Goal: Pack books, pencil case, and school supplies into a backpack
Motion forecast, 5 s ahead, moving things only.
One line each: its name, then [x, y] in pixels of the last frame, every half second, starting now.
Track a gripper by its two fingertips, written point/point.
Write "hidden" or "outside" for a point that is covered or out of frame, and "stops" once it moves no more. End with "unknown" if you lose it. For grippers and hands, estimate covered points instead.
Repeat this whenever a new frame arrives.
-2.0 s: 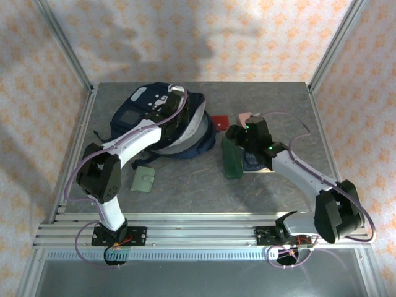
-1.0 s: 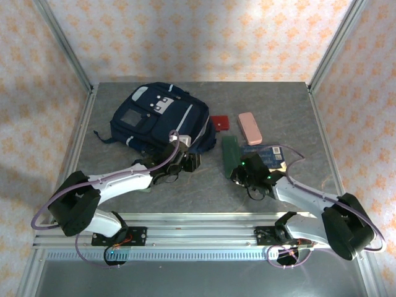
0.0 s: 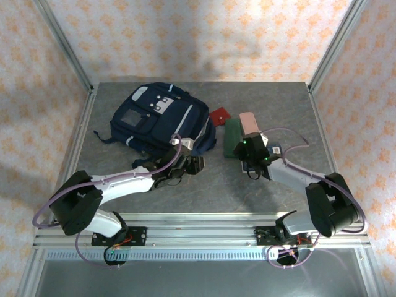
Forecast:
blue book with yellow label: [263, 158] [255, 170] [253, 174] [253, 174] [247, 172] [245, 172] [245, 173] [246, 173] [244, 167] [235, 145] [236, 143]
left gripper: [204, 163]/[203, 166] [210, 164]/[209, 167] [228, 163]/[226, 168] [237, 164]/[235, 169] [240, 164]/[236, 169] [240, 165]/[236, 170] [236, 166]/[233, 170] [238, 166]/[234, 169] [239, 167]/[236, 169] [231, 150]/[229, 152] [228, 148]/[226, 150]
right gripper: [238, 155]/[239, 151] [231, 174]/[233, 170] [241, 177]/[244, 173] [251, 181]/[253, 177] [251, 180]/[254, 175] [250, 179]/[253, 174] [251, 179]/[253, 174] [251, 178]/[253, 174] [248, 173]/[251, 173] [245, 147]/[248, 151] [239, 139]/[242, 142]

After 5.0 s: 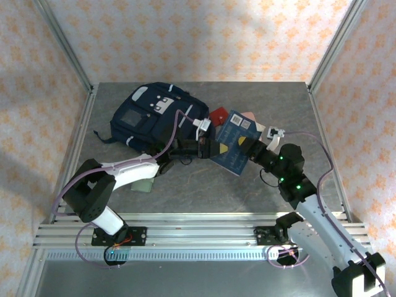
blue book with yellow label: [236, 143] [229, 145] [222, 147] [221, 153] [223, 154] [225, 154] [227, 155] [226, 156] [219, 140] [209, 117] [214, 116]
left gripper: [228, 148]/[226, 150] [214, 135]/[211, 139] [200, 121]/[196, 127] [202, 127]/[199, 132] [205, 128]/[204, 134] [207, 131]/[205, 135] [210, 134]/[207, 138] [211, 141]/[209, 144] [202, 130]/[201, 131] [192, 112]/[191, 114] [195, 113]/[194, 115]
right gripper: [239, 139]/[242, 142] [232, 144]/[235, 147] [225, 149]/[229, 152] [221, 152]/[224, 156] [219, 153]/[222, 157] [219, 153]/[223, 158] [221, 153]/[224, 158] [219, 156]/[222, 160] [229, 148]/[235, 150] [231, 129]/[248, 130] [226, 124]/[237, 125]

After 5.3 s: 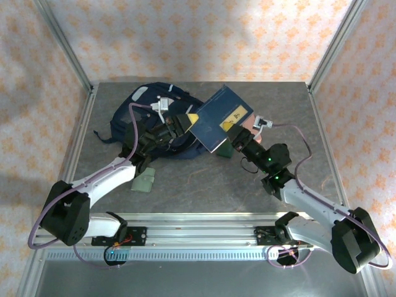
navy blue backpack: [163, 121] [163, 121] [162, 120] [161, 120] [162, 121] [165, 122] [168, 122] [171, 122] stops
blue book with yellow label: [220, 118] [240, 125] [242, 129] [244, 134] [237, 136] [217, 135] hidden hidden hidden hidden hidden
left gripper: [199, 116]/[198, 118] [194, 114]/[197, 121] [198, 116]/[200, 121] [202, 117]/[202, 121] [202, 113]/[201, 116] [195, 101]/[194, 105] [195, 97]/[194, 100] [196, 93]/[196, 97] [197, 95]/[197, 98] [197, 97]/[197, 100] [193, 95]/[193, 98]
right gripper: [223, 123]/[226, 125] [244, 129]/[246, 132] [245, 134]/[248, 136] [247, 138]/[250, 140] [241, 138]/[243, 141] [223, 133]/[225, 136] [204, 125]/[205, 128] [184, 116]/[186, 118] [183, 127]/[186, 123] [188, 135]/[192, 126] [206, 140]/[208, 133]

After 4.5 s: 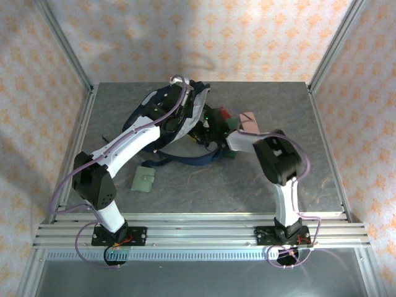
left gripper: [197, 97]/[197, 100] [193, 95]/[193, 98] [199, 93]/[198, 97] [192, 94]/[193, 99] [164, 127]/[166, 133] [159, 140]/[161, 144] [155, 140]/[157, 142] [153, 136]/[155, 139] stops
right gripper: [188, 135]/[192, 126] [206, 140]/[208, 133] [202, 150]/[203, 145] [196, 160]/[198, 154] [195, 163]/[196, 156] [196, 164]/[197, 159] [194, 168]/[194, 162] [179, 161]/[180, 155] [165, 153]/[166, 146] [166, 147]/[167, 144] [185, 149]/[185, 146]

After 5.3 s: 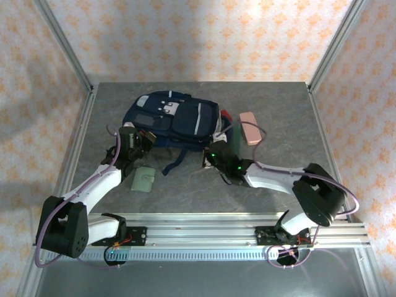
navy blue backpack: [177, 121] [182, 119] [183, 121] [181, 122] [181, 122] [178, 124] [181, 122] [183, 122] [183, 123] [183, 123] [187, 122]
dark green pencil case: [233, 142] [239, 148] [241, 151] stops
red wallet: [222, 119] [231, 126] [231, 128] stops
left gripper: [153, 135]/[155, 137] [155, 126]/[157, 129] [155, 121]/[158, 124] [166, 152]/[170, 158] [171, 152]/[173, 155] [164, 148]/[165, 151] [163, 141]/[165, 143] [164, 137]/[166, 140] [163, 136]/[165, 139] [162, 136]/[164, 138] [163, 132]/[165, 134]
right gripper: [204, 152]/[205, 149] [209, 153]/[209, 150] [186, 160]/[187, 157] [184, 163]/[184, 160] [183, 164]/[184, 161] [204, 160]/[205, 157] [213, 159]/[213, 156] [210, 161]/[211, 158] [206, 162]/[207, 158] [203, 163]/[204, 158] [201, 163]/[201, 159]

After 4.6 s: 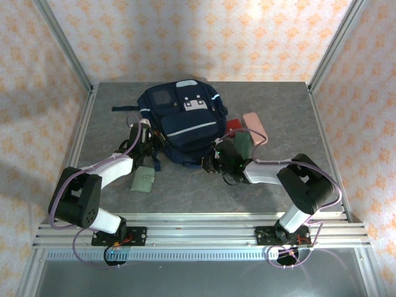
navy blue backpack: [183, 123] [188, 122] [192, 122] stops
left gripper: [162, 135]/[164, 138] [163, 131]/[165, 133] [163, 130]/[166, 134] [168, 139]/[171, 144] [173, 148]/[175, 151] [164, 145]/[166, 147] [161, 142]/[163, 145] [165, 142]/[167, 145] stops
right gripper: [202, 163]/[203, 158] [200, 163]/[201, 159] [192, 162]/[193, 159] [181, 162]/[181, 159] [182, 162]/[183, 158] [203, 161]/[204, 156] [201, 162]/[202, 154] [177, 160]/[178, 153] [179, 155]/[180, 151] [194, 154]/[195, 151] [220, 146]/[221, 143]

